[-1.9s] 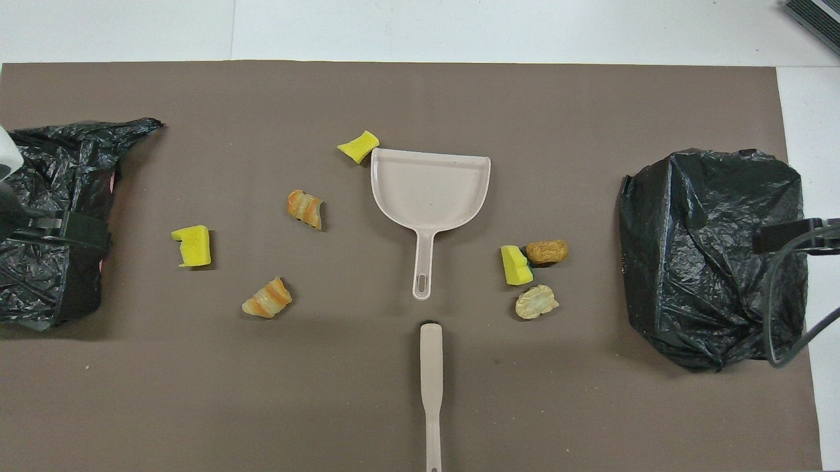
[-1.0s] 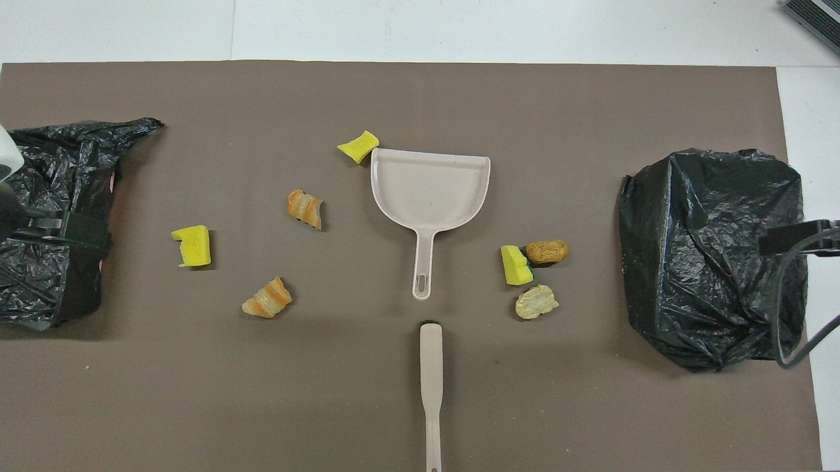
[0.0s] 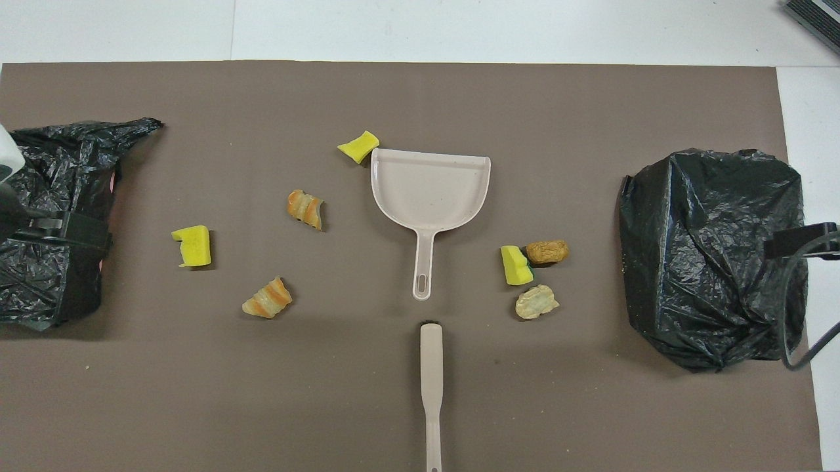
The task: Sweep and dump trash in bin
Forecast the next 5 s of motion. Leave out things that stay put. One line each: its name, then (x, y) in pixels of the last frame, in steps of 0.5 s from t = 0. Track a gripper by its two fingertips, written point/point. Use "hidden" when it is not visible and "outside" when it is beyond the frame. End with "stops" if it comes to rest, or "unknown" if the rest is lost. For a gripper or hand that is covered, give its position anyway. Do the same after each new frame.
beige hand brush: (432, 401) (432, 401) (432, 401) (432, 401) (432, 401) (432, 401) (432, 401) (432, 401) (432, 401) (440, 401) (409, 384)
robot's left gripper: (102, 240)/(28, 235) (102, 240)/(28, 235) (103, 241)/(29, 236) (148, 246)/(78, 239) (276, 278)/(215, 264) (360, 339)/(300, 326) (442, 398)/(387, 384) (458, 434)/(407, 421) (460, 449)/(409, 440) (442, 438)/(428, 436) (416, 420)/(401, 419)

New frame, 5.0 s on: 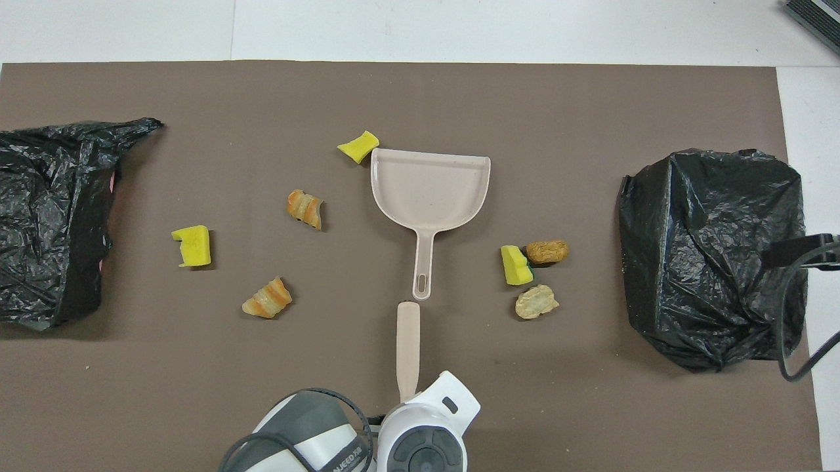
beige dustpan: (429, 202) (429, 202) (429, 202) (429, 202) (429, 202) (430, 201) (427, 201) (408, 193) (427, 201) (432, 221) (431, 228)
beige hand brush: (408, 384) (337, 355) (238, 294) (145, 251) (184, 272) (223, 285) (233, 266) (253, 218) (256, 194) (287, 191) (311, 208)
small yellow sponge scrap: (358, 146) (358, 146) (358, 146) (358, 146) (358, 146) (358, 146) (354, 146) (349, 153) (348, 155) (348, 155) (357, 167)
notched yellow sponge scrap: (193, 245) (193, 245) (193, 245) (193, 245) (224, 256) (260, 268) (282, 271) stops
small croissant piece: (304, 208) (304, 208) (304, 208) (304, 208) (304, 208) (304, 208) (304, 208) (304, 208) (304, 208) (309, 214) (316, 237)
striped croissant piece: (268, 299) (268, 299) (268, 299) (268, 299) (268, 299) (274, 305) (282, 313) stops
robot's left gripper: (416, 420)/(401, 419) (353, 388)/(337, 392) (256, 320)/(240, 326) (153, 284)/(137, 288) (163, 309)/(147, 309) (240, 323)/(226, 320) (229, 302)/(214, 299) (250, 248)/(235, 246) (260, 230)/(245, 228) (277, 217)/(264, 215) (313, 234)/(301, 229)
robot's right gripper: outside/(770, 259) (800, 267)/(725, 269) (603, 240)/(543, 235) (476, 246)/(425, 236) (449, 265)/(401, 260) (432, 265)/(415, 264) (434, 264)/(418, 264) (458, 249)/(444, 257) (507, 218)/(501, 234) (506, 205)/(507, 221) (503, 210)/(504, 226)

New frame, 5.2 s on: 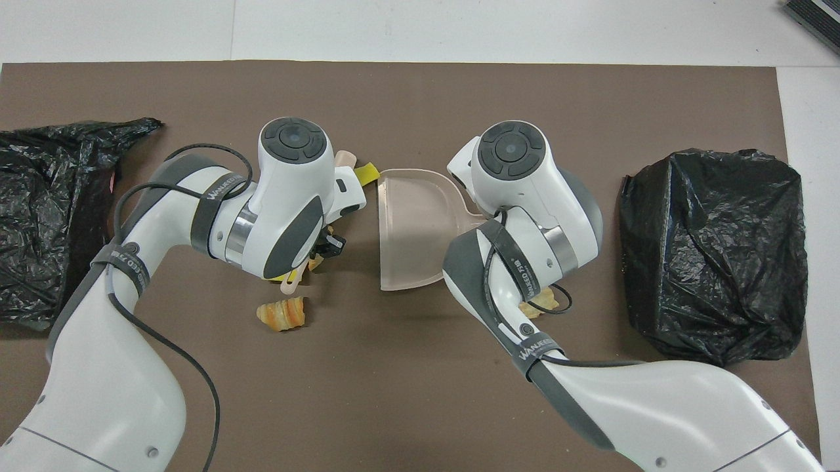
beige dustpan: (430, 228) (430, 228) (428, 227) (418, 233) (410, 240) (398, 239) (409, 247) (408, 255) stops
beige hand brush: (319, 219) (349, 260) (319, 271) (270, 295) (228, 322) (259, 333) (265, 330) (275, 329) (314, 319) (365, 306) (349, 285)
small yellow sponge scrap: (362, 174) hidden (370, 210) (360, 210) (349, 210) (339, 206) (348, 213) (351, 218) stops
notched yellow sponge scrap: (281, 269) hidden hidden hidden (276, 263) (278, 263) (287, 266) (295, 268) (331, 260) (378, 246) (391, 232)
small croissant piece: (319, 250) hidden hidden hidden (320, 262) (320, 262) (325, 262) (330, 261) (363, 260) (407, 259) (419, 259)
striped croissant piece: (282, 313) (282, 313) (282, 313) (282, 313) (284, 313) (293, 313) (299, 313) (308, 313) hidden hidden hidden
robot's left gripper: (313, 253)/(300, 247) (346, 291)/(333, 284) (322, 301)/(307, 299) (271, 327)/(256, 332) (253, 352)/(238, 358) (278, 362)/(264, 366) (280, 360)/(265, 364) (285, 359)/(271, 363) (335, 353)/(322, 359) (384, 333)/(371, 338) (396, 306)/(382, 312)
robot's right gripper: (503, 212)/(504, 228) (503, 213)/(503, 229) (502, 213)/(502, 229) (488, 230)/(488, 245) (488, 234)/(487, 250) (473, 243)/(471, 258) (488, 247)/(486, 263) (488, 250)/(487, 266) stops

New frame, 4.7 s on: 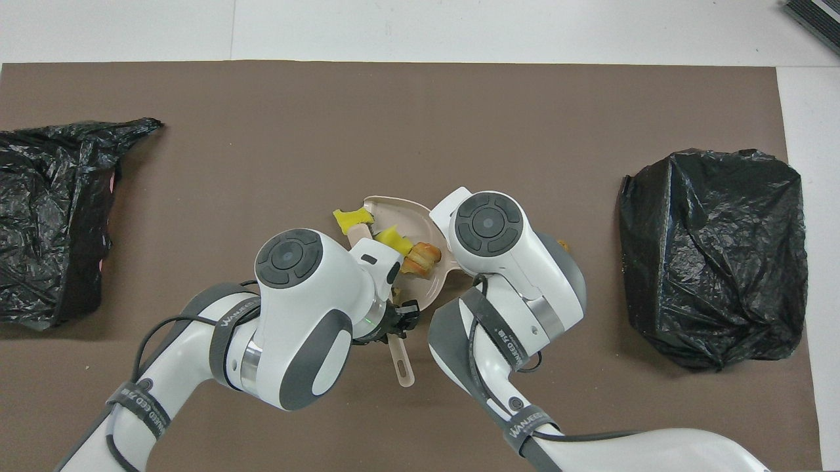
beige dustpan: (408, 257) (408, 257) (408, 257) (408, 257) (420, 246) (451, 226) (558, 204) (730, 231) (803, 265) (803, 275) (808, 277)
beige hand brush: (381, 302) (336, 278) (316, 275) (357, 299) (353, 302) (322, 294) (351, 316) (396, 349) (396, 382) stops
small yellow sponge scrap: (352, 219) (352, 219) (352, 219) (383, 225) (402, 216) (423, 192) (529, 166) (692, 203) (762, 248) (743, 264) (709, 261)
notched yellow sponge scrap: (392, 243) (391, 228) (390, 222) (410, 226) (429, 218) (457, 198) (567, 174) (733, 199) (805, 234) (774, 242) (745, 247)
small croissant piece: (420, 258) (419, 259) (419, 260) (421, 261) (431, 253) (458, 235) (564, 216) (733, 245) (811, 276) (788, 279) (737, 290)
striped croissant piece: hidden (381, 302) (381, 302) (399, 298) (415, 286) (438, 268) (537, 252) (705, 281) (788, 314) (792, 322) (758, 322)
robot's left gripper: (402, 330)/(388, 335) (372, 299)/(358, 304) (328, 305)/(315, 308) (382, 344)/(368, 344) (349, 326)/(335, 326) (326, 322)/(311, 323) (363, 343)/(349, 346) (408, 376)/(394, 379) (407, 415)/(393, 417) (414, 419)/(390, 422) (395, 347)/(343, 357)
robot's right gripper: (485, 254)/(484, 270) (485, 254)/(484, 270) (485, 254)/(484, 270) (486, 253)/(485, 269) (486, 253)/(485, 269) (526, 232)/(522, 248) (656, 221)/(650, 240) outside outside outside outside

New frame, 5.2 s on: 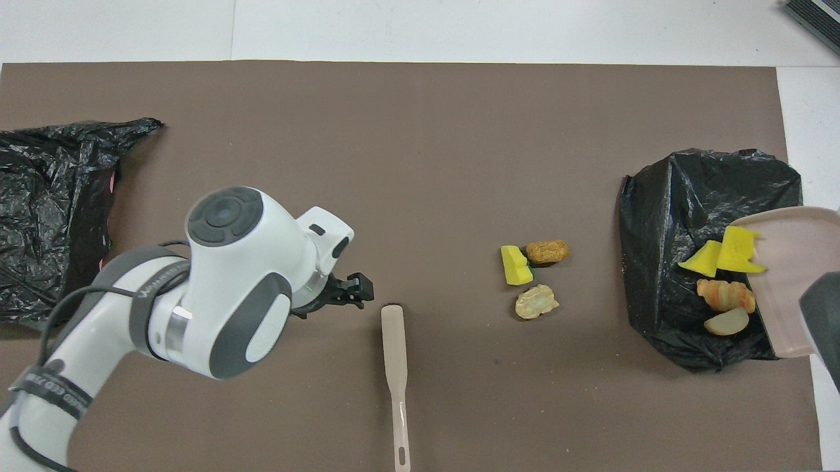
beige dustpan: (814, 278) (832, 283) (794, 303) (661, 273) (528, 218) (442, 190) (389, 175) (379, 178) stops
striped croissant piece: (727, 321) (718, 309) (714, 309) hidden (714, 309) stops
robot's left gripper: (358, 301)/(306, 311) (257, 245)/(201, 253) (137, 221)/(76, 228) (84, 197)/(12, 201) (79, 213)/(6, 216) (76, 221)/(2, 222) stops
robot's right gripper: outside outside outside (783, 306)/(774, 328) (574, 280)/(555, 291) (428, 243)/(410, 244) (406, 240)/(390, 240) (395, 245)/(380, 246) (407, 231)/(366, 234) (441, 268)/(381, 272) (438, 390)/(379, 402)

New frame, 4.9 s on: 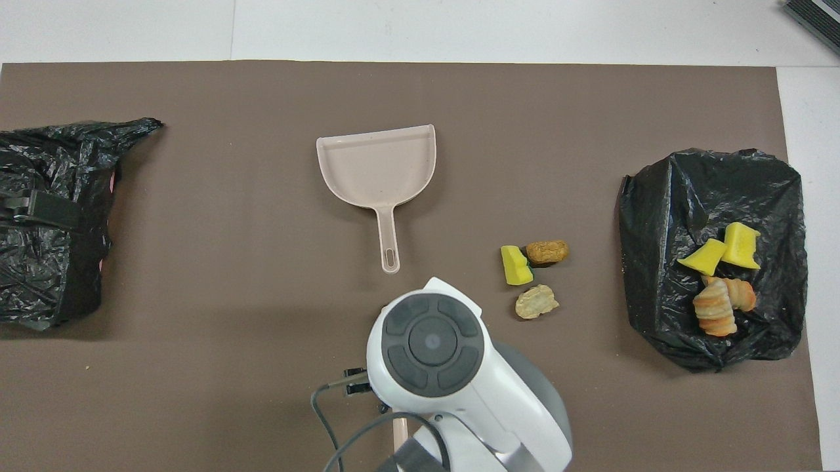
beige dustpan: (379, 178) (379, 178) (379, 178) (379, 178) (379, 178) (379, 178) (379, 178) (379, 178) (386, 177) (378, 168) (374, 199)
beige hand brush: (396, 384) (396, 384) (396, 384) (396, 384) (392, 385) (411, 375) (527, 330) (602, 293) (602, 286) (567, 305) (575, 291)
oblong yellow sponge scrap: (516, 265) (516, 265) (516, 265) (516, 265) (516, 265) (516, 265) (516, 265) (516, 265) (514, 265) (500, 269) (497, 270)
brown fried nugget: (546, 252) (546, 252) (546, 252) (546, 252) (546, 252) (546, 252) (546, 252) (546, 252) (543, 252) (524, 257) (520, 257)
robot's left gripper: (76, 225)/(2, 225) (144, 219)/(74, 213) (257, 195)/(195, 193) (341, 198)/(286, 200) (368, 196)/(316, 201) (396, 219)/(345, 221) (412, 239)/(364, 240) (413, 241)/(367, 242) (396, 240)/(380, 241) (368, 238)/(351, 233) (326, 254)/(313, 241)
robot's right gripper: (433, 366)/(372, 378) (446, 402)/(391, 411) (422, 408)/(371, 418) (422, 410)/(380, 419) (407, 415)/(393, 418) (428, 404)/(413, 407) (537, 388)/(521, 391) (633, 305)/(618, 307) (621, 308)/(608, 312) (582, 331)/(569, 333) (588, 319)/(574, 321)

